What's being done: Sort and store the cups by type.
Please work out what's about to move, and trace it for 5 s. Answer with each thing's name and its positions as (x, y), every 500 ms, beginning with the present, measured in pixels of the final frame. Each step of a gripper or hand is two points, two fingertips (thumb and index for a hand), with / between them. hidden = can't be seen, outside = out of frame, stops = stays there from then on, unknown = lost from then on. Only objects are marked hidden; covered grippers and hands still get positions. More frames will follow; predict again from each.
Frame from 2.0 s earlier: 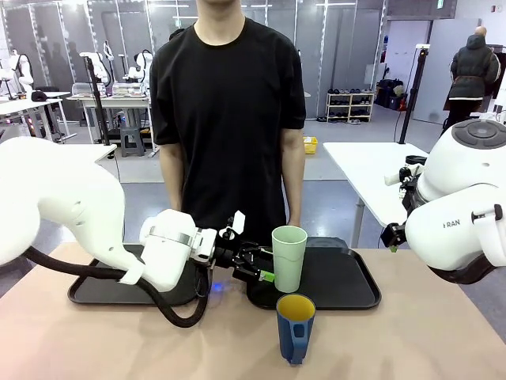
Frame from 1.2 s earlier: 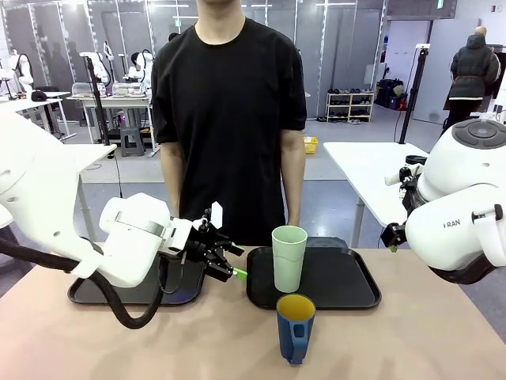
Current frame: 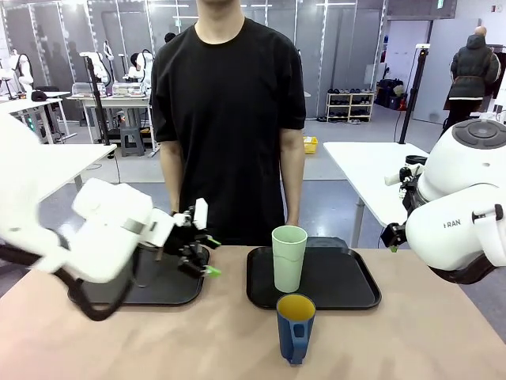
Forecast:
human hand on the right: outside (264, 221)/(271, 230) (269, 175)/(281, 190) (272, 174)/(284, 197) (275, 204)/(283, 234) (276, 220)/(283, 253) (277, 224)/(284, 257) stops
robot's left gripper: (205, 273)/(206, 245) (91, 313)/(98, 280) (44, 309)/(54, 275) stops
robot's right gripper: (432, 239)/(395, 247) (432, 239)/(395, 247) (432, 239)/(395, 247) (432, 239)/(395, 247) (432, 239)/(394, 247) (431, 238)/(395, 247) (414, 230)/(393, 253) (399, 225)/(400, 256) (391, 231)/(397, 263) (390, 254)/(402, 285) (385, 290)/(405, 324)

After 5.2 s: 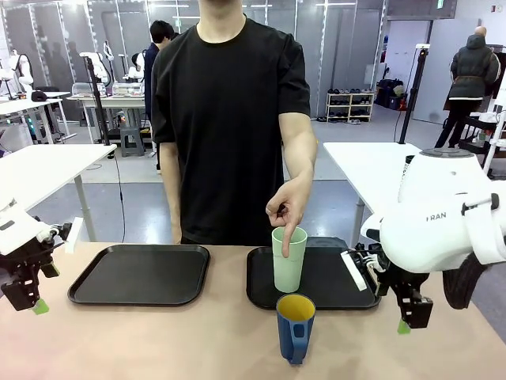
robot's right gripper: (382, 297)/(402, 332) (371, 301)/(387, 336) (354, 303)/(367, 338) (343, 305)/(358, 341) (341, 315)/(354, 352) (335, 305)/(349, 342) (335, 290)/(346, 324) (334, 290)/(346, 324) (333, 293)/(344, 327) (323, 298)/(334, 331) (311, 302)/(323, 334)

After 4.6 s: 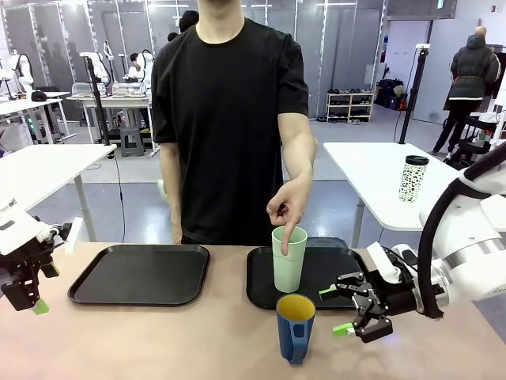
blue mug with yellow interior: (296, 327) (296, 327) (296, 327) (296, 327) (296, 327) (296, 327) (296, 328) (292, 318) (285, 301) (281, 294) (281, 294)
robot's right gripper: (321, 298)/(332, 332) (309, 303)/(320, 335) (301, 307)/(312, 339) (295, 310)/(308, 342) (288, 313)/(301, 345) (281, 315)/(294, 346) (277, 318)/(289, 345) (277, 322)/(288, 346) (269, 299)/(277, 323) (264, 283)/(269, 306) (264, 286)/(270, 309)

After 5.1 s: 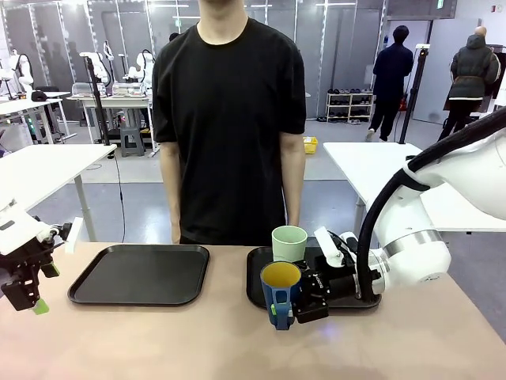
blue mug with yellow interior: (281, 294) (255, 293) (222, 285) (195, 278) (168, 274) (159, 270) (158, 267) (160, 267) stops
robot's right gripper: (264, 286)/(270, 309) (239, 285)/(240, 308) (212, 274)/(206, 295) (186, 267)/(176, 286) (163, 263)/(151, 281) (155, 258)/(140, 273) (159, 255)/(142, 268) (161, 257)/(145, 269) (163, 257)/(146, 269) stops

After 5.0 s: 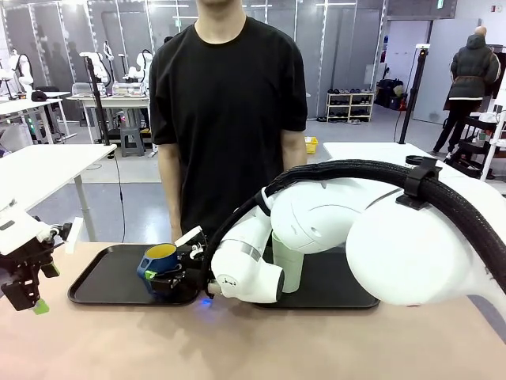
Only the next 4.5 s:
robot's right gripper: (165, 259)/(146, 272) (173, 258)/(151, 273) (171, 259)/(149, 275) (172, 256)/(150, 272) (176, 257)/(154, 273) (184, 259)/(163, 275) (191, 264)/(169, 281) (194, 269)/(172, 287) stops

